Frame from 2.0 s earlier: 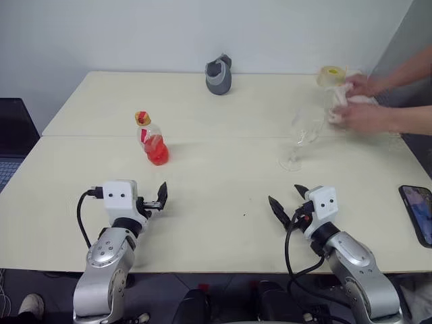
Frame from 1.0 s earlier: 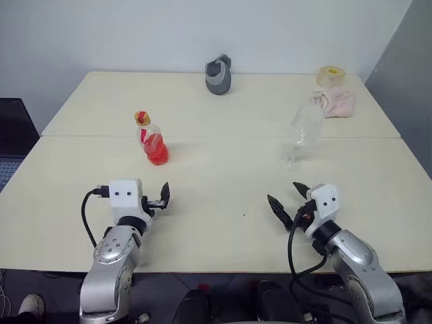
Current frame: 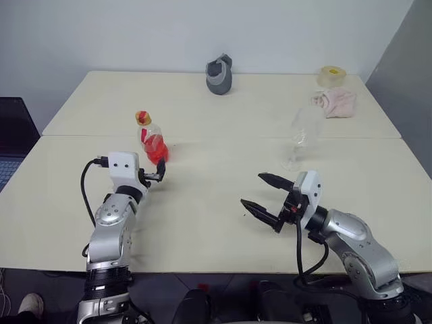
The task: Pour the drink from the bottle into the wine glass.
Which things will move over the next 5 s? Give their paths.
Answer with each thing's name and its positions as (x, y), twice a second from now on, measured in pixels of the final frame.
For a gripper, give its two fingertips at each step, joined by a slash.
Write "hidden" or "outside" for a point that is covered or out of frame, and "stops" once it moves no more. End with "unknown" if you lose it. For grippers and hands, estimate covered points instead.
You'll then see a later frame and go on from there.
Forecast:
plastic bottle of red drink: (152, 140) (152, 140) (153, 141) (166, 144) (193, 150) (219, 156) (227, 161) (220, 168) (213, 174) (209, 159) (213, 150)
yellow bottle cap with red tape: (142, 118) (142, 118) (144, 119) (159, 123) (189, 129) (220, 135) (229, 139) (222, 145) (215, 151) (210, 135) (213, 125)
left gripper: (132, 155)/(163, 157) (135, 139)/(167, 141) (142, 131)/(168, 132) (156, 132)/(177, 136) (184, 137)/(204, 145) (212, 141)/(231, 154) (221, 146)/(240, 160) (216, 152)/(236, 167) (211, 158)/(231, 173) (207, 143)/(227, 156) (209, 136)/(228, 149)
right gripper: (240, 199)/(258, 174) (242, 195)/(260, 172) (242, 193)/(260, 170) (238, 183)/(257, 161) (227, 161)/(246, 142) (216, 140)/(236, 122) (211, 136)/(228, 117) (209, 148)/(219, 124) (207, 159)/(210, 130) (207, 140)/(217, 115) (196, 127)/(213, 105)

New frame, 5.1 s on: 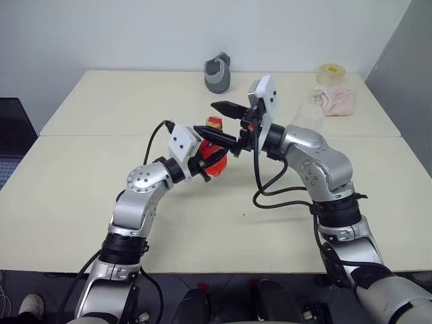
plastic bottle of red drink: (213, 149) (214, 150) (201, 185) (199, 184) (200, 154) (204, 153) stops
yellow bottle cap with red tape: (214, 124) (215, 124) (200, 161) (197, 160) (197, 129) (201, 127) (199, 125) (198, 123) (198, 122) (203, 122) (203, 122)
left gripper: (209, 136)/(228, 148) (211, 134)/(230, 146) (204, 168)/(221, 182) (199, 166)/(217, 181) (196, 140)/(215, 151) (201, 137)/(220, 149) (200, 135)/(219, 146) stops
right gripper: (193, 126)/(211, 104) (197, 122)/(204, 113) (186, 170)/(183, 155) (195, 173)/(197, 138) (193, 136)/(210, 108) (184, 121)/(205, 97) (199, 128)/(217, 103) (206, 131)/(222, 106) (188, 124)/(206, 98) (205, 127)/(220, 99) (226, 132)/(241, 109)

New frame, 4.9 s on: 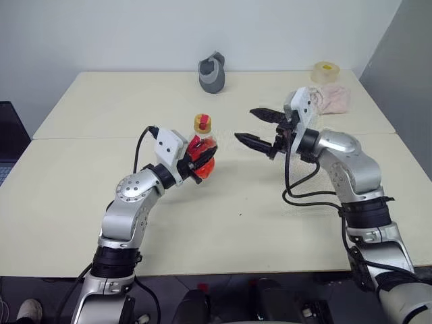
plastic bottle of red drink: (202, 150) (202, 150) (202, 149) (201, 150) (201, 154) (206, 156) (207, 154) (209, 155) (210, 154) (211, 155) (207, 161)
yellow bottle cap with red tape: (203, 122) (203, 122) (202, 121) (200, 121) (200, 124) (207, 127) (209, 125) (210, 127) (212, 125) (213, 122) (238, 134)
left gripper: (199, 134)/(218, 145) (199, 134)/(218, 146) (199, 134)/(218, 145) (198, 134)/(217, 146) (199, 138)/(217, 149) (204, 140)/(223, 152) (205, 138)/(223, 151) (206, 140)/(224, 152) (207, 139)/(226, 151) (208, 138)/(227, 150) (205, 144)/(223, 157)
right gripper: (234, 134)/(249, 111) (191, 124)/(209, 101) (192, 124)/(204, 108) (191, 125)/(199, 113) (188, 127)/(196, 110) (188, 127)/(200, 99) (184, 122)/(199, 95) (217, 128)/(230, 101) (202, 124)/(216, 100) (193, 119)/(203, 103) (218, 132)/(226, 120)

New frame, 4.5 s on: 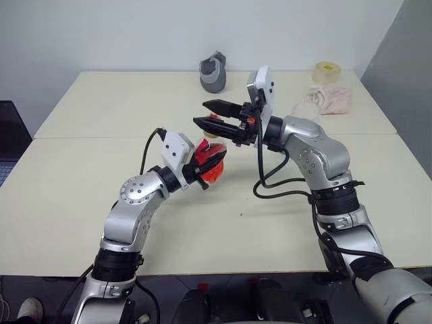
plastic bottle of red drink: (211, 155) (207, 161) (204, 168) (209, 162) (199, 155) (153, 128) (138, 140) (140, 146) stops
yellow bottle cap with red tape: (213, 122) (238, 134) (262, 147) (285, 183) (283, 192) hidden hidden hidden hidden hidden (282, 191)
left gripper: (208, 138)/(227, 150) (205, 144)/(223, 157) (201, 151)/(220, 164) (206, 146)/(225, 158) (194, 139)/(214, 150) (142, 118)/(164, 121) (126, 128)/(151, 129) (128, 143)/(158, 145) (138, 164)/(165, 170) (161, 178)/(184, 192) (184, 191)/(203, 214)
right gripper: (193, 119)/(203, 103) (218, 132)/(226, 120) (243, 146)/(250, 136) (271, 176)/(283, 171) (260, 185)/(284, 173) (223, 184)/(238, 157) (213, 174)/(231, 148) (217, 175)/(235, 151) (230, 172)/(249, 152) (254, 160)/(275, 148) (277, 147)/(300, 143)

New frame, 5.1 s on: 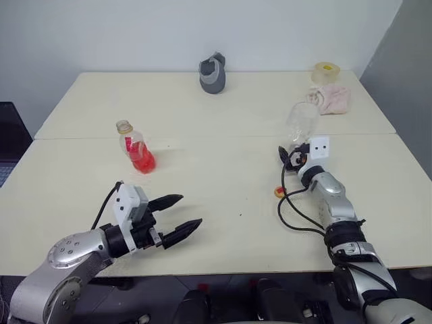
plastic bottle of red drink: (140, 146) (140, 146) (140, 146) (140, 146) (140, 146) (140, 146) (140, 146) (140, 146) (142, 147) (168, 104) (198, 79)
clear wine glass: (298, 135) (260, 127) (222, 119) (225, 131) (228, 133) (231, 135) stops
left gripper: (184, 196)/(203, 219) (161, 206)/(185, 223) (139, 216)/(168, 227) (129, 199)/(160, 207) (121, 180)/(153, 185) (112, 161)/(145, 164) (115, 144)/(146, 146) (128, 136)/(159, 137) (130, 136)/(151, 137) (162, 95)/(182, 103) (192, 72)/(206, 88)
right gripper: (279, 146)/(298, 143) (245, 141)/(258, 138) (211, 137)/(217, 134) (217, 158)/(225, 148) (219, 174)/(229, 157) (221, 191)/(234, 165) (220, 182)/(234, 157) (220, 184)/(234, 157) (219, 180)/(233, 155) (235, 153)/(253, 131) (241, 135)/(261, 116)

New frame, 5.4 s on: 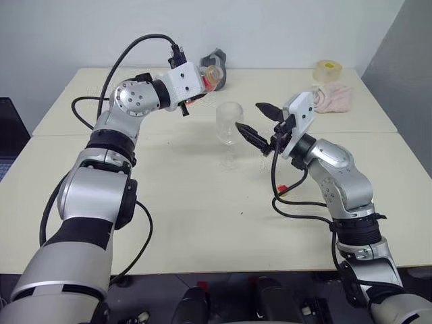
plastic bottle of red drink: (200, 84) (197, 88) (196, 89) (196, 87) (197, 85) (197, 83) (198, 80) (198, 74) (196, 72) (175, 61) (138, 117)
left gripper: (196, 75)/(207, 93) (195, 74)/(201, 97) (196, 74)/(199, 99) (197, 72)/(195, 97) (198, 70)/(192, 94) (199, 68)/(191, 92) (202, 66)/(191, 89) (201, 62)/(189, 85) (196, 58)/(198, 83) (169, 47)/(189, 60) (128, 106)/(149, 109)
right gripper: (235, 122)/(255, 104) (233, 121)/(253, 103) (232, 120)/(252, 102) (232, 121)/(252, 102) (232, 121)/(252, 102) (232, 121)/(253, 102) (233, 122)/(253, 102) (232, 123)/(253, 102) (233, 123)/(252, 103) (233, 145)/(251, 122) (228, 181)/(241, 156)

